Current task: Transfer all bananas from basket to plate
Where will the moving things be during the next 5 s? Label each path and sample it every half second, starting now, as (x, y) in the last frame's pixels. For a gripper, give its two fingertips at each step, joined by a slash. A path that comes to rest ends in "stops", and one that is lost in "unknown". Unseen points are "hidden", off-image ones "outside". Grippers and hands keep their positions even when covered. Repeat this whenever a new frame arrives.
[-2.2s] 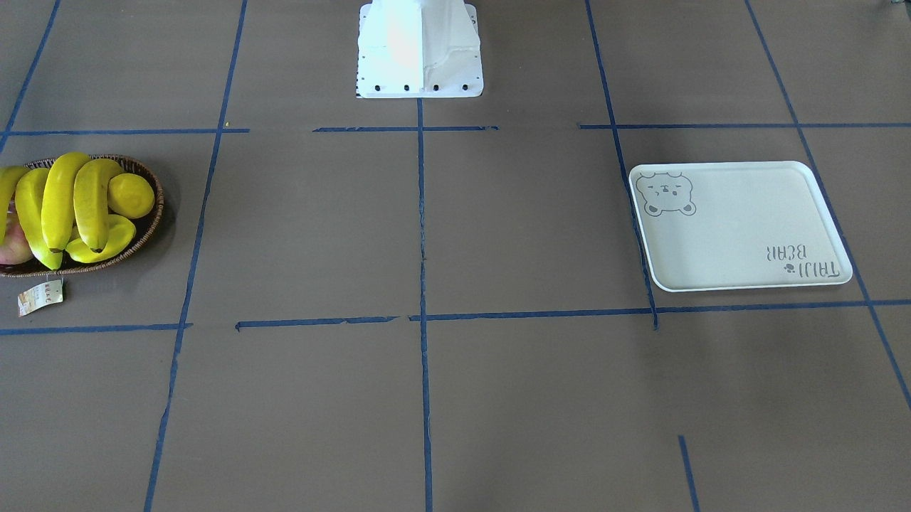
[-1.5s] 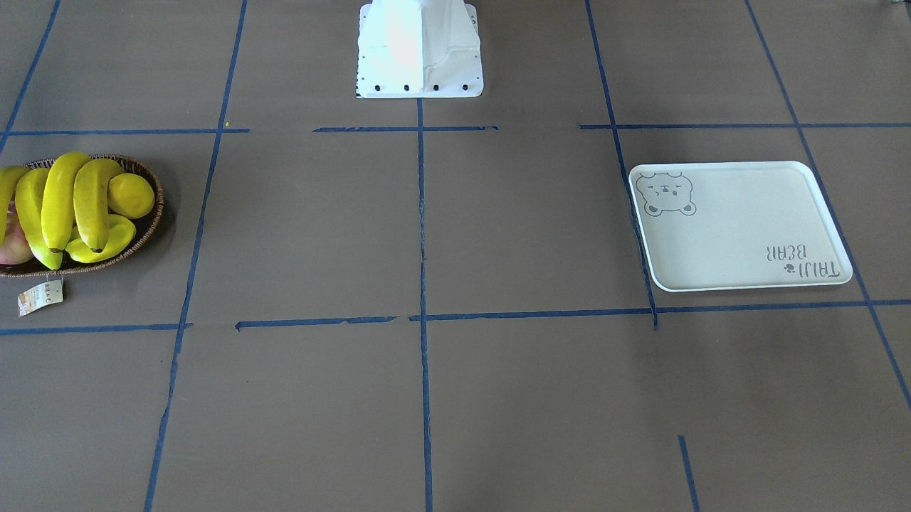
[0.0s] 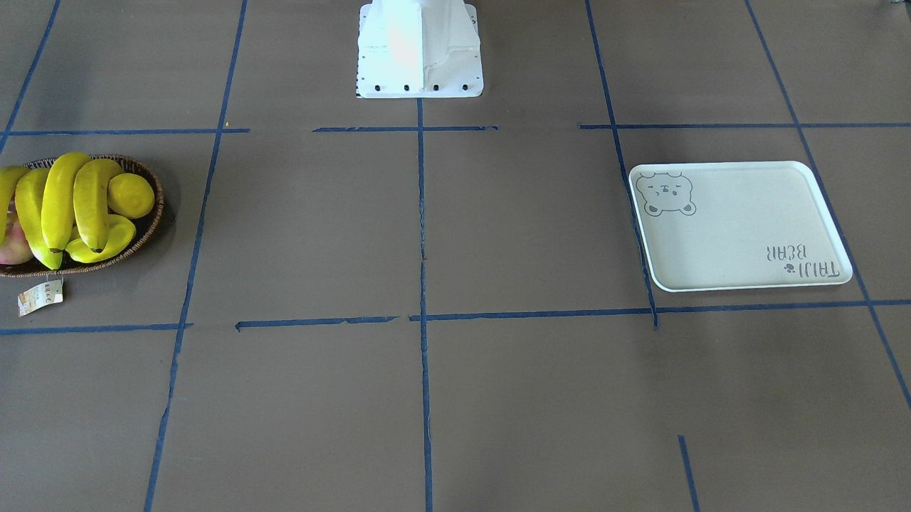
yellow banana: (4, 195) (4, 195) (4, 197) (3, 203) (1, 208) hidden hidden hidden hidden (113, 324) (210, 304)
robot's left gripper: outside outside outside outside outside outside outside outside outside/(860, 238) (806, 275)/(746, 262) (690, 292)/(640, 283)
robot's right gripper: outside (9, 192)/outside (23, 195)/outside (18, 200)/outside (21, 201)/outside outside outside outside (18, 290)/outside (145, 321)/(115, 332) (261, 309)/(236, 321)

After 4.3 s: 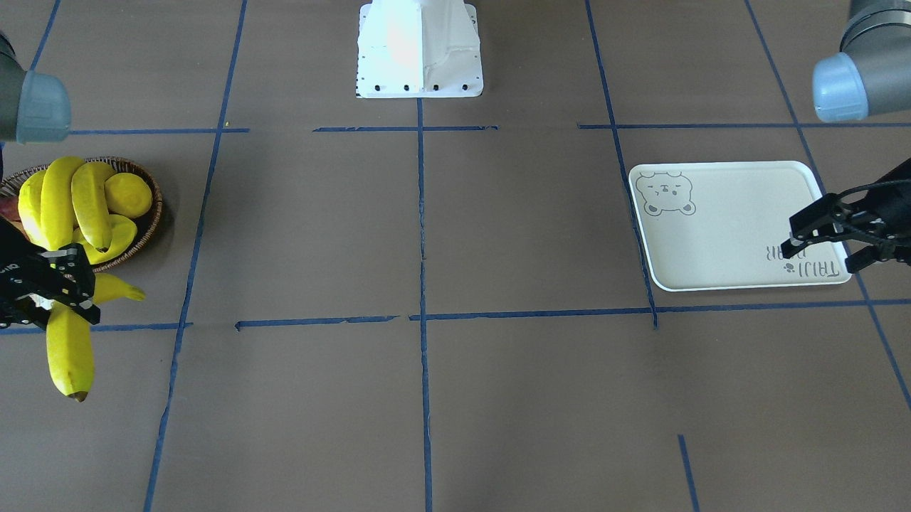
yellow banana: (75, 331) (172, 312) (269, 292) (357, 274) (414, 259) (471, 245) (470, 240) (468, 236) (470, 235) stops
robot's left gripper: (850, 267)/(790, 253) (735, 287)/(680, 277) (632, 290)/(585, 277) (530, 269)/(486, 251) (500, 262)/(456, 246) (488, 261)/(444, 244) (485, 263)/(449, 251) (478, 261)/(450, 252) (476, 261)/(451, 252) (471, 261)/(456, 255) (477, 264)/(461, 259)
robot's right gripper: (95, 318)/(64, 330) (215, 317)/(187, 327) (326, 284)/(304, 297) (402, 247)/(382, 260) (450, 236)/(429, 248) (480, 228)/(457, 239) (481, 219)/(458, 230) (478, 222)/(455, 232) (480, 221)/(456, 231) (481, 220)/(454, 233) (477, 215)/(419, 241)

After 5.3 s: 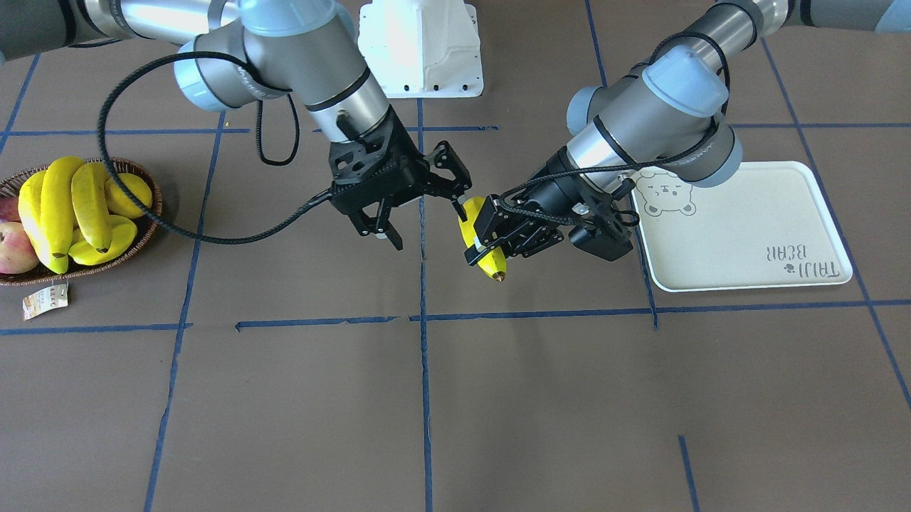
yellow banana: (481, 239) (593, 241) (684, 238) (732, 227) (781, 215) (804, 213) (806, 218) stops
robot's left gripper: (505, 272)/(490, 269) (623, 292)/(610, 295) (713, 251)/(699, 257) (790, 221)/(775, 227) (818, 227)/(806, 235) (826, 240)/(815, 248) (837, 248)/(821, 258) (879, 251)/(841, 257) (873, 276)/(834, 278) stops
robot's right gripper: (427, 227)/(369, 252) (321, 262)/(260, 280) (229, 271)/(161, 286) (201, 274)/(131, 289) (197, 273)/(128, 289) (196, 274)/(127, 289) (195, 276)/(126, 290) (170, 267)/(101, 282) (112, 208)/(43, 222) (92, 188)/(27, 201) (85, 189)/(26, 199)

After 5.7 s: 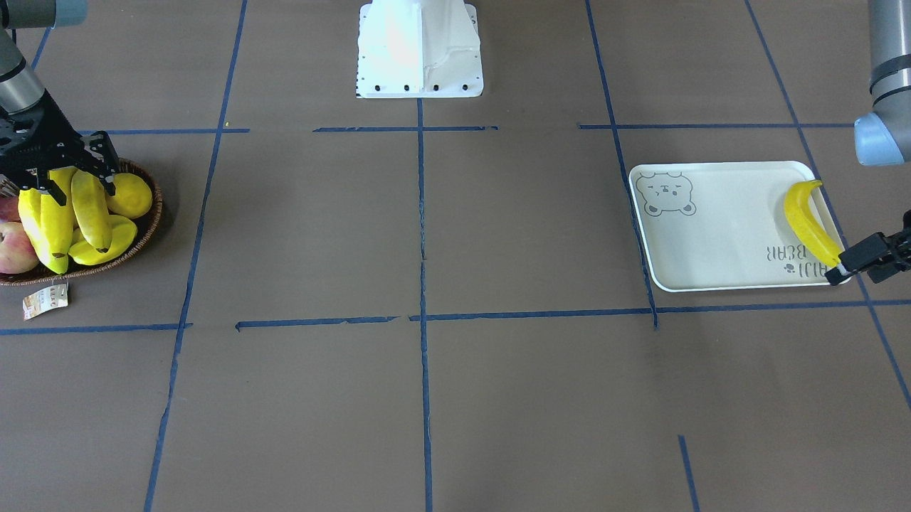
yellow banana: (91, 205) (95, 206) (99, 208) (97, 207) (89, 202) (103, 211) (178, 253) (251, 280) (319, 275) (384, 269) (416, 256)
robot's left gripper: (868, 279)/(829, 281) (868, 279)/(829, 281) (867, 279)/(828, 281) (867, 278)/(827, 279) (866, 278)/(827, 279) (856, 279)/(816, 278) (801, 292)/(761, 292) (745, 303)/(703, 301) (676, 304)/(634, 303) (566, 289)/(522, 286) (509, 271)/(465, 268)
robot's right gripper: (117, 194)/(71, 204) (119, 199)/(76, 208) (122, 200)/(84, 208) (120, 203)/(90, 209) (112, 198)/(86, 204) (130, 203)/(103, 210) (195, 246)/(169, 254) (273, 278)/(248, 286) (336, 285)/(314, 294) (413, 258)/(392, 268) (452, 239)/(431, 251)

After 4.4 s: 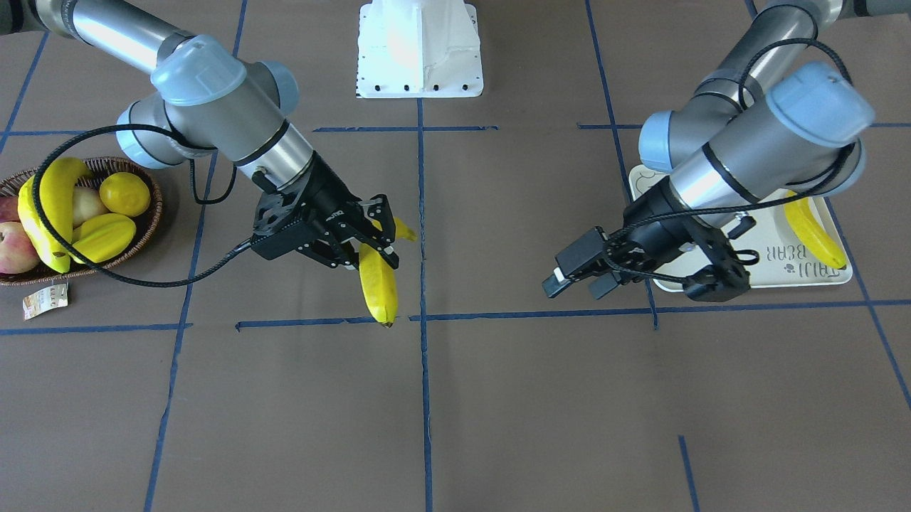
yellow banana: (380, 270) (412, 257) (443, 244) (449, 242) (453, 240) (455, 238) (463, 238) (501, 249) (538, 261) (619, 245) (722, 215)
robot's left gripper: (575, 292)/(532, 289) (513, 273)/(469, 270) (480, 262)/(442, 259) (469, 257)/(432, 254) (463, 257)/(432, 254) (455, 257)/(438, 255) (459, 257)/(442, 256) (476, 268)/(460, 268) (537, 292)/(523, 298) (624, 267)/(611, 277) (740, 231)/(729, 242)
robot's right gripper: (406, 261)/(384, 271) (450, 240)/(429, 252) (463, 232)/(442, 245) (467, 230)/(446, 242) (472, 226)/(451, 239) (473, 225)/(451, 239) (471, 215)/(424, 245) (391, 224)/(344, 252) (293, 254)/(239, 272) (211, 248)/(143, 262) (161, 240)/(89, 254)

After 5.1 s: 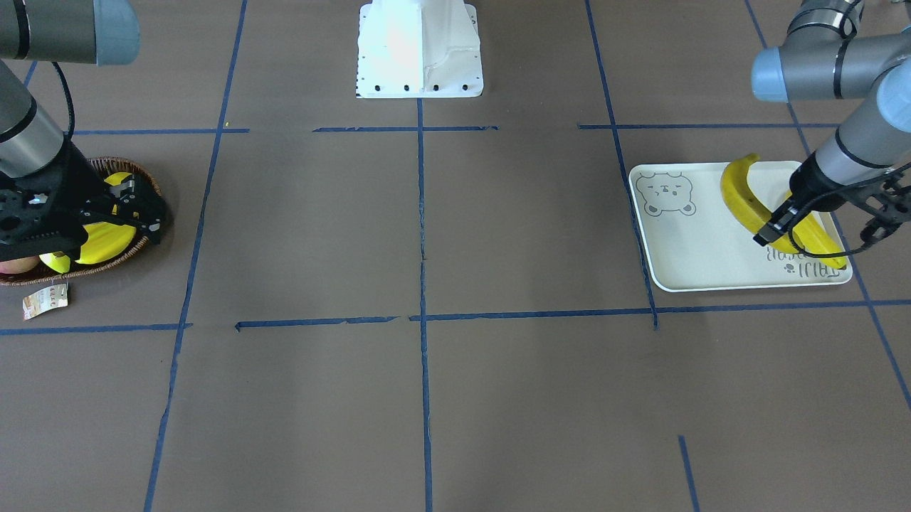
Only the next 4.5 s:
yellow banana: (750, 206) (764, 220) (777, 234) stops
robot's left gripper: (770, 231)/(759, 241) (808, 240)/(798, 250) (815, 241)/(798, 257) (808, 244)/(774, 259) (783, 259)/(744, 269) (770, 264)/(730, 272) stops
robot's right gripper: (160, 240)/(88, 255) (161, 240)/(89, 255) (161, 239)/(89, 254) (126, 211)/(54, 222) (75, 165)/(8, 175) (70, 168)/(8, 177) (95, 180)/(35, 185) (100, 184)/(46, 189) (96, 186)/(57, 190) (91, 183)/(67, 186)

